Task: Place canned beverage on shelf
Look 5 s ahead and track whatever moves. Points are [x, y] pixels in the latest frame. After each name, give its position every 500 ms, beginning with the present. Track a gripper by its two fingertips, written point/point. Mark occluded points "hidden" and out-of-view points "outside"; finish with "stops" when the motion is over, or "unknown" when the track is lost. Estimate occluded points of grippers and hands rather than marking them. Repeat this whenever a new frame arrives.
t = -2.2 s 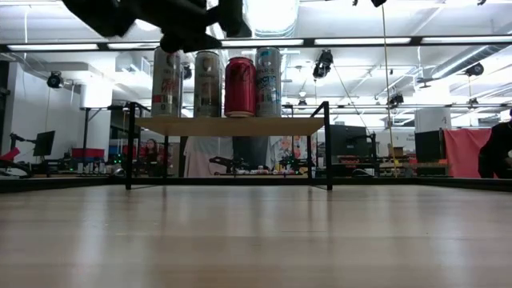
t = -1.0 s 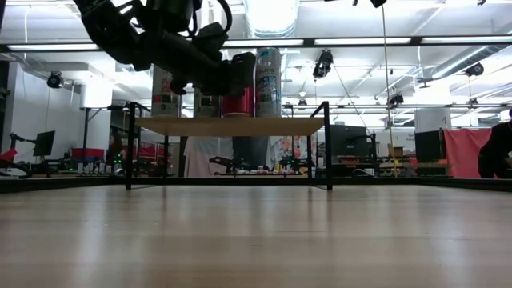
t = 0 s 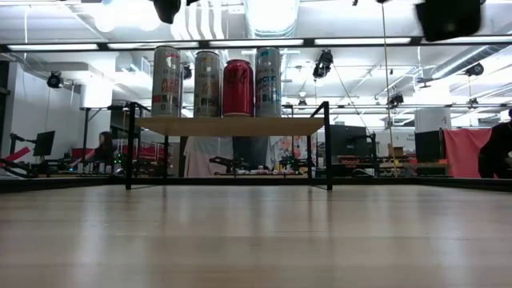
white peach Celsius can: hidden hidden hidden hidden hidden hidden [330, 59] [305, 41] [291, 32] [289, 30] [279, 30]
robot's left gripper: outside outside outside outside outside outside outside [272, 52]/[295, 42] [265, 46]/[292, 42] [268, 37]/[287, 37] [263, 35]/[291, 33]
robot's right gripper: outside/[427, 24] outside outside outside outside outside [343, 23]/[348, 43] [310, 6]/[313, 26] outside/[305, 20] outside/[304, 19] outside/[299, 14]

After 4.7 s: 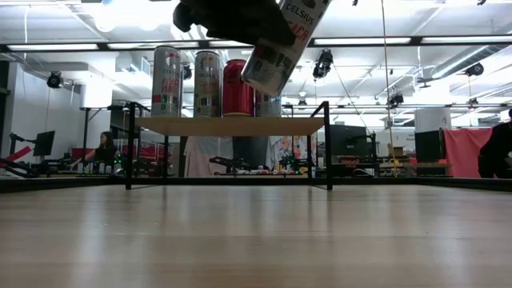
white peach Celsius can: [166, 82] [166, 82] [166, 82] [166, 82] [166, 82] [168, 83] [171, 85] [176, 87] stops
white peach Celsius can: [290, 30] [272, 30] [255, 30] [213, 42] [170, 57] [158, 63] [159, 71] [161, 77] stops
robot's left gripper: [268, 38]/[288, 37] [261, 33]/[298, 30] [264, 33]/[286, 34] [204, 37]/[218, 43] [178, 51]/[190, 44] [158, 65]/[172, 60] [159, 74]/[174, 69] [161, 77]/[176, 71] [160, 83]/[179, 79] [160, 82]/[179, 78] [157, 78]/[180, 73]
robot's right gripper: outside/[301, 18] outside/[291, 13] outside/[284, 16] outside outside/[316, 5] outside/[326, 13] outside/[325, 14] stops

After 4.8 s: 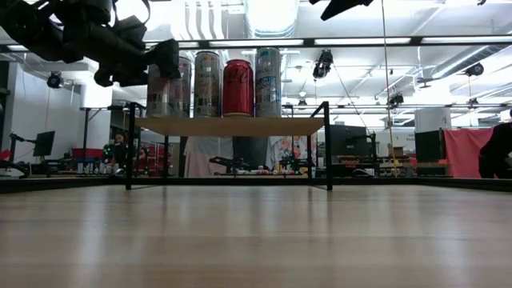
robot's left gripper: [158, 81]/[179, 76] [158, 59]/[181, 55] [162, 13]/[184, 12] [175, 26]/[181, 24] [180, 63]/[180, 63] [175, 58]/[175, 58] [179, 1]/[179, 1] outside outside outside outside
robot's right gripper: [312, 1]/[322, 16] [312, 0]/[323, 15] outside/[329, 8] outside/[342, 10] outside/[342, 10] outside/[342, 11] outside/[343, 4] outside outside/[167, 21] outside/[44, 69] outside

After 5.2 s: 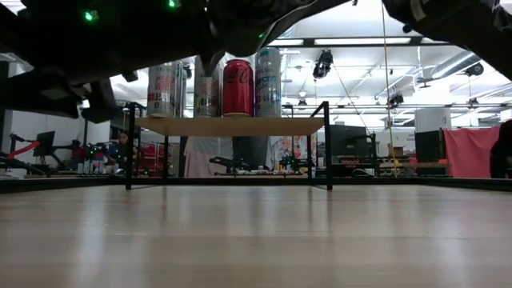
silver and orange Celsius can: hidden hidden [2, 140] hidden hidden hidden hidden [306, 7] [306, 7] [293, 11] [241, 28]
robot's left gripper: outside outside outside outside outside outside outside outside outside [294, 4]/outside [268, 14]/outside
robot's right gripper: outside outside [9, 35]/[42, 59] outside outside outside outside outside outside outside outside

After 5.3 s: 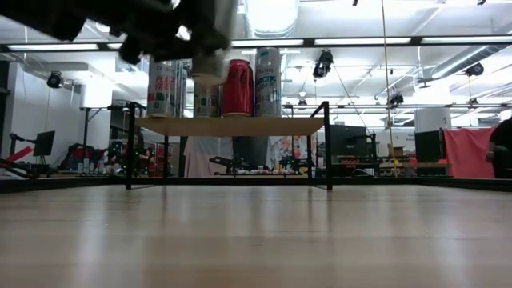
silver and orange Celsius can: [214, 38] [205, 59] [205, 63] [205, 65] [206, 66] [207, 63] [207, 58] [205, 52] [194, 55] [201, 65] [204, 70]
robot's left gripper: [209, 50]/[228, 43] [195, 76]/[213, 72] [195, 79]/[212, 75] [195, 82]/[212, 78] [197, 80]/[214, 75] [199, 77]/[216, 71] [198, 76]/[220, 68] [170, 27]/[199, 22] outside outside outside
robot's right gripper: outside outside outside/[299, 8] outside [204, 25]/[219, 32] [197, 29]/[213, 38] [199, 30]/[210, 38] [198, 12]/[207, 23] [187, 20]/[198, 29] [192, 30]/[204, 37] [197, 36]/[209, 42]

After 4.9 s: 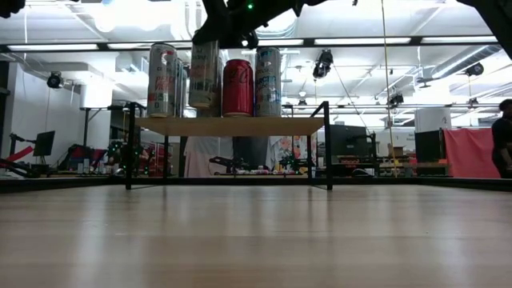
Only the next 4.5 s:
silver and orange Celsius can: [205, 69] [201, 78] [206, 81] stops
robot's right gripper: [197, 36]/[209, 41] [193, 46]/[205, 50] [196, 50]/[210, 55] [196, 46]/[213, 52] [202, 21]/[217, 29] [228, 53]/[228, 53] [224, 58]/[224, 58] [222, 54]/[222, 54] outside outside

